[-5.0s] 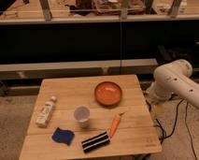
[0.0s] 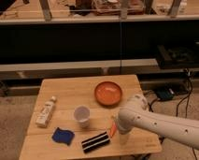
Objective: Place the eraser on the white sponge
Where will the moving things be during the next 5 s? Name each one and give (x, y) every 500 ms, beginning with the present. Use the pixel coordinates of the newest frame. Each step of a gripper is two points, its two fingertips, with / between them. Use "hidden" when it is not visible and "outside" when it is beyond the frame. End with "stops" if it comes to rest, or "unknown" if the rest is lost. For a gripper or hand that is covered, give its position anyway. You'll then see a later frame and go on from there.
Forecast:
robot's right gripper: (121, 141)/(111, 118) (119, 143)/(109, 120) (117, 144)/(108, 121) (117, 145)/(107, 122) (116, 146)/(107, 123) (116, 146)/(107, 124) (116, 147)/(106, 124) (116, 147)/(106, 125) stops

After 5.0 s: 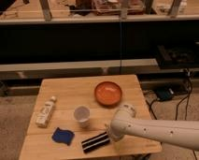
robot's right gripper: (115, 148)/(105, 126) (115, 148)/(104, 126) (115, 148)/(104, 126) (114, 148)/(104, 127) (114, 148)/(103, 127) (114, 149)/(103, 127) (114, 149)/(102, 128) stops

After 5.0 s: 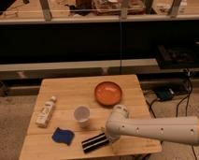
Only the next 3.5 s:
robot's right gripper: (113, 149)/(101, 128) (112, 149)/(101, 129) (112, 149)/(101, 129) (112, 149)/(100, 129) (112, 149)/(100, 129) (112, 149)/(100, 129) (111, 151)/(99, 131) (109, 153)/(96, 133)

